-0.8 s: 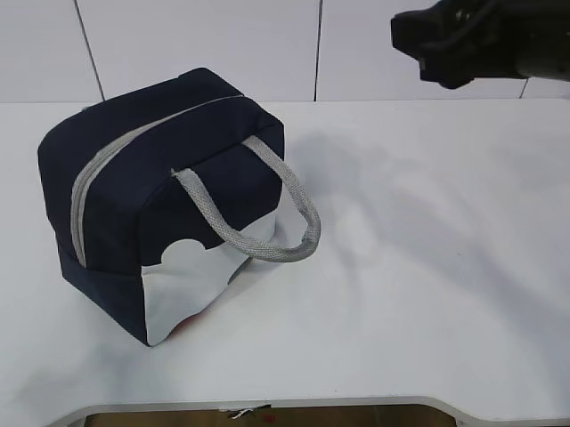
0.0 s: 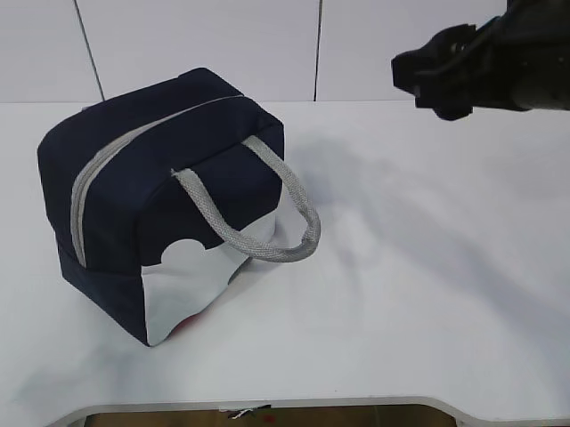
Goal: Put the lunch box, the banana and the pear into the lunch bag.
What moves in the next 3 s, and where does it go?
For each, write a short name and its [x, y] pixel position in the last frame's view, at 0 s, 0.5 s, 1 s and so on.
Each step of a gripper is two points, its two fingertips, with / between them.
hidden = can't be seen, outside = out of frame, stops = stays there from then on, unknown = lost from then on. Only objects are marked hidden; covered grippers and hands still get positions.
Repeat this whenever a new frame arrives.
robot's right gripper: [394, 76]/[442, 58] [391, 127]/[432, 98] [521, 123]/[563, 81] outside stops

